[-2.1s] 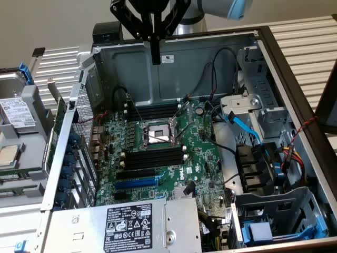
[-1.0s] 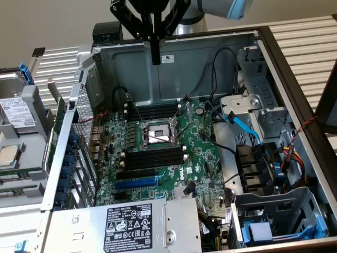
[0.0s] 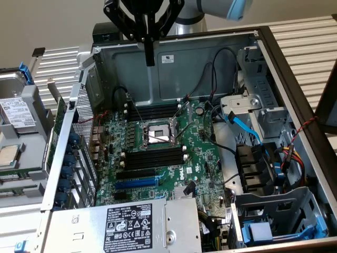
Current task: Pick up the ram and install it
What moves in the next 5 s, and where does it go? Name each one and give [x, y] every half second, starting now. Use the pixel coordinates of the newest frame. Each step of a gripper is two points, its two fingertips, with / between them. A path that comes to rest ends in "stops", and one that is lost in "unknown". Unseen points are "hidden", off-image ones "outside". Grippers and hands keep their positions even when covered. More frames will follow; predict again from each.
black robot gripper: [149, 66]/[153, 65] [140, 68]/[144, 67] [131, 70]/[135, 69] [118, 73]/[122, 72] [105, 76]/[109, 75] [92, 79]/[97, 79] [79, 82]/[84, 82] [66, 86]/[70, 85] [52, 89]/[57, 89] [39, 92]/[43, 92] [26, 95]/[30, 95]

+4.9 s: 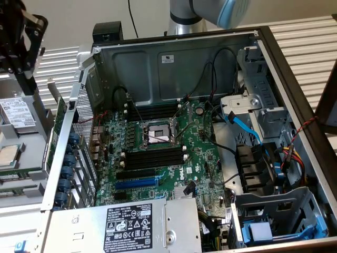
black robot gripper: [28, 95]/[32, 94] [16, 98]/[20, 97] [7, 100]/[11, 99] [0, 101]/[4, 101] [0, 103]/[3, 102] [0, 105]/[2, 104] [0, 106]/[2, 106] [0, 108]/[1, 107] outside outside outside

